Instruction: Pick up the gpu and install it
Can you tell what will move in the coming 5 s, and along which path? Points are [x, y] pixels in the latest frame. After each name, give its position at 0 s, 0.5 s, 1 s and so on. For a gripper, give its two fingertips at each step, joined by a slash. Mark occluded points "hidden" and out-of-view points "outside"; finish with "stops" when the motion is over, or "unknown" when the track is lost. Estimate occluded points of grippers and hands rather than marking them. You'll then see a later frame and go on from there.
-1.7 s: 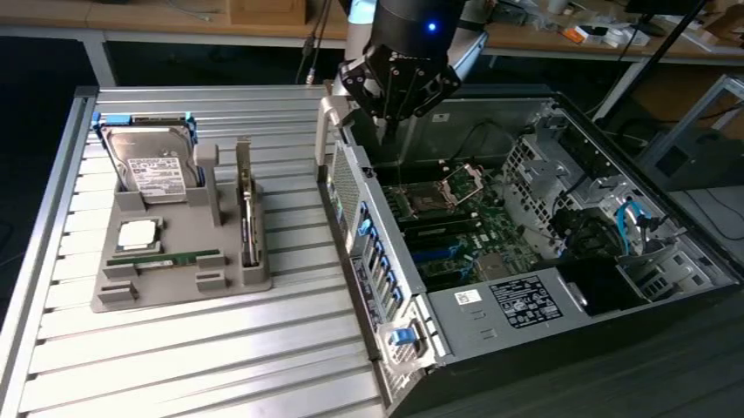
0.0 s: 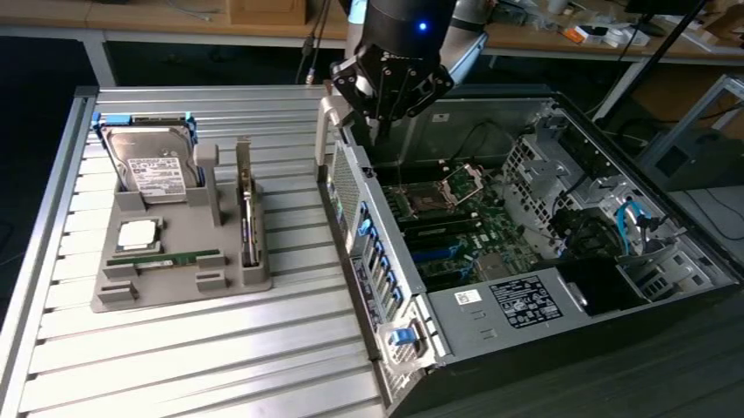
gripper: [383, 141]/[383, 141] [381, 141]/[380, 141] [379, 141]/[378, 141] [377, 142]/[376, 142] [375, 142]/[375, 142] [373, 142]/[372, 142] [370, 142]/[370, 142] [367, 143]/[367, 143] [365, 143]/[364, 143] stops

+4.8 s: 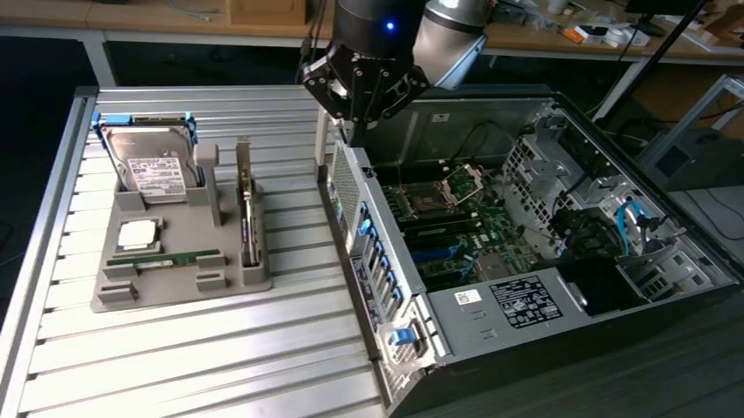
gripper: [360, 143]/[360, 143] [358, 143]/[358, 143] [356, 143]/[356, 143] [354, 144]/[354, 144] [352, 144]/[352, 144] [351, 144]/[350, 144] [349, 144]/[349, 144] [348, 144]/[347, 144] [346, 144]/[345, 144] [342, 145]/[342, 145] [338, 145]/[337, 145]

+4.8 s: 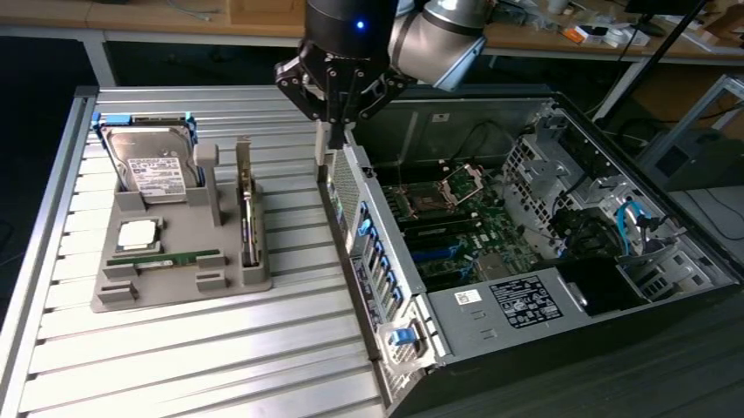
gripper: [339, 145]/[338, 145] [336, 145]/[335, 145] [333, 145]/[332, 145] [330, 146]/[329, 146] [327, 146]/[327, 146] [324, 146]/[323, 146] [321, 146]/[320, 146] [317, 147]/[316, 147] [314, 147]/[313, 147] [310, 147]/[310, 147] [306, 147]/[306, 148]

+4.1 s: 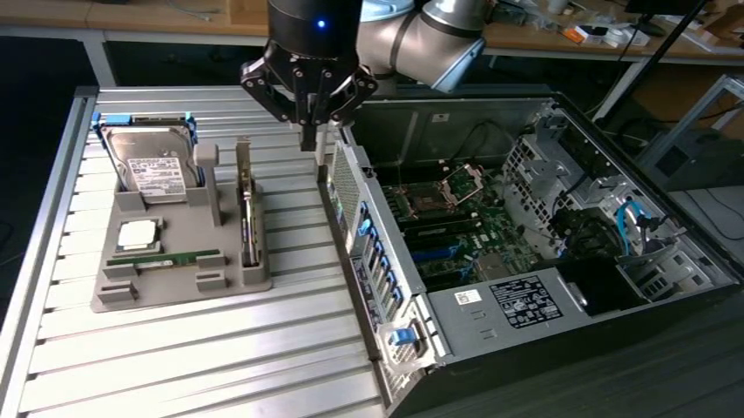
gripper: [313, 147]/[312, 147] [310, 147]/[309, 147] [305, 148]/[305, 148] [301, 148]/[300, 148] [296, 148]/[295, 148] [292, 149]/[291, 149] [288, 149]/[287, 149] [278, 150]/[277, 150] [273, 151]/[272, 151] [269, 151]/[269, 151] [266, 151]/[266, 151]

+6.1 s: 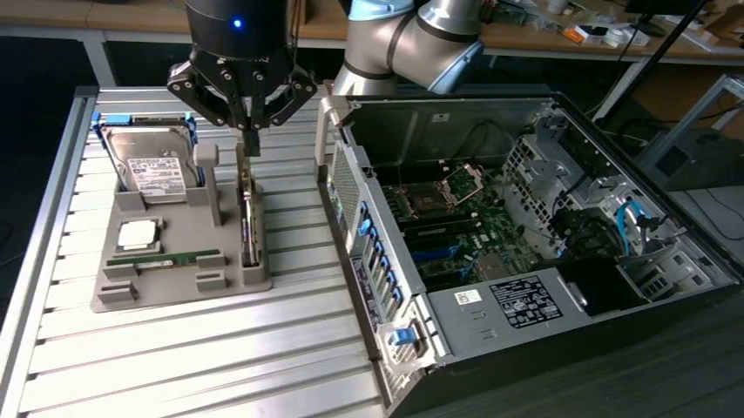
gripper: [258, 152]/[258, 152] [258, 152]/[257, 152] [258, 152]/[257, 152] [258, 152]/[257, 152] [267, 152]/[248, 153] [276, 151]/[239, 152] stops

